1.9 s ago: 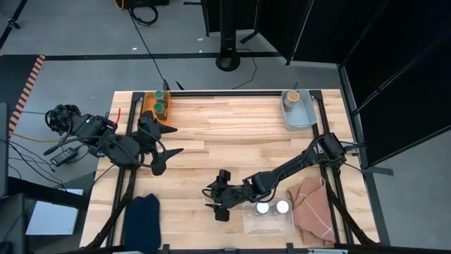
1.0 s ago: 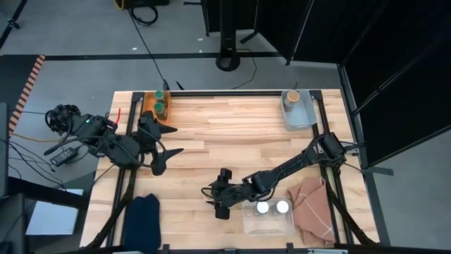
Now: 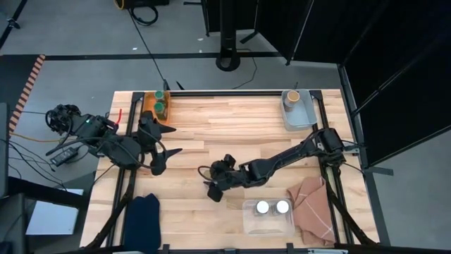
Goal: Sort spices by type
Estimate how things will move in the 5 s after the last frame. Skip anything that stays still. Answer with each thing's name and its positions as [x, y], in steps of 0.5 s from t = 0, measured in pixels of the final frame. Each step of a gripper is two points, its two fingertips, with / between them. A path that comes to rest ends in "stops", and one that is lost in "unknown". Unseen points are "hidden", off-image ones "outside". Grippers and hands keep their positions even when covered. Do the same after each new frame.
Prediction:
spice jar with tan wooden lid: [213, 177] [209, 159] [220, 137] [233, 114] [261, 99] [290, 102] [298, 106] [298, 109] [297, 112] stops
robot's right gripper: [204, 182]/[210, 170] [203, 164]/[209, 152] [211, 136]/[218, 125] [226, 115]/[234, 104] [256, 102]/[265, 91] [286, 102]/[297, 95] [294, 107]/[306, 103] [292, 107]/[304, 105] [292, 113]/[304, 112] [287, 112]/[300, 110] [289, 96]/[301, 91]

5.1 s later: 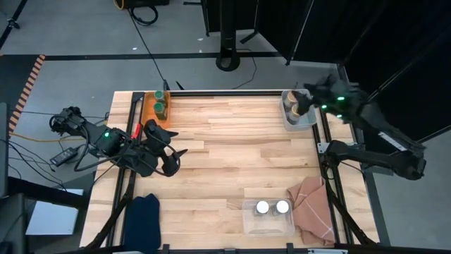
robot's left gripper: [179, 134]/[187, 150] [181, 135]/[189, 151] [196, 136]/[200, 156] [193, 139]/[194, 160] [194, 144]/[193, 165] [194, 144]/[193, 165] [194, 145]/[192, 167] [198, 147]/[196, 170] [205, 154]/[202, 175] [189, 133]/[187, 149] [166, 126]/[163, 140]
robot's right gripper: [291, 93]/[302, 86] [331, 128]/[322, 115] [341, 140]/[328, 125] [326, 142]/[311, 130] [308, 154]/[296, 141] [324, 166]/[309, 152] [322, 154]/[310, 138] [305, 166]/[295, 151] [311, 181]/[297, 168] [310, 182]/[295, 169] [310, 175]/[296, 163]

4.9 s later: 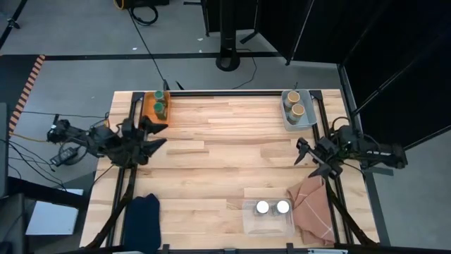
robot's left gripper: [169, 126]/[167, 140] [159, 128]/[155, 142] [173, 142]/[170, 155] [174, 143]/[172, 156] [171, 149]/[166, 167] [172, 163]/[163, 179] [173, 163]/[165, 179] [173, 158]/[167, 175] [173, 156]/[166, 173] [173, 147]/[167, 164] [174, 140]/[169, 156]
robot's right gripper: [308, 177]/[295, 164] [307, 169]/[294, 157] [306, 167]/[293, 155] [303, 165]/[291, 153] [314, 176]/[299, 164] [313, 178]/[298, 167] [313, 182]/[298, 172] [315, 182]/[299, 172] [293, 170]/[284, 156] [287, 163]/[281, 148] [285, 160]/[281, 145]

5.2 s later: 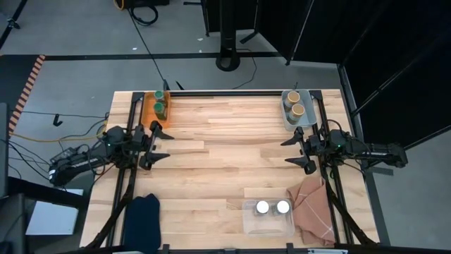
robot's left gripper: [173, 139]/[169, 155] [171, 124]/[172, 139] [171, 132]/[170, 147] stops

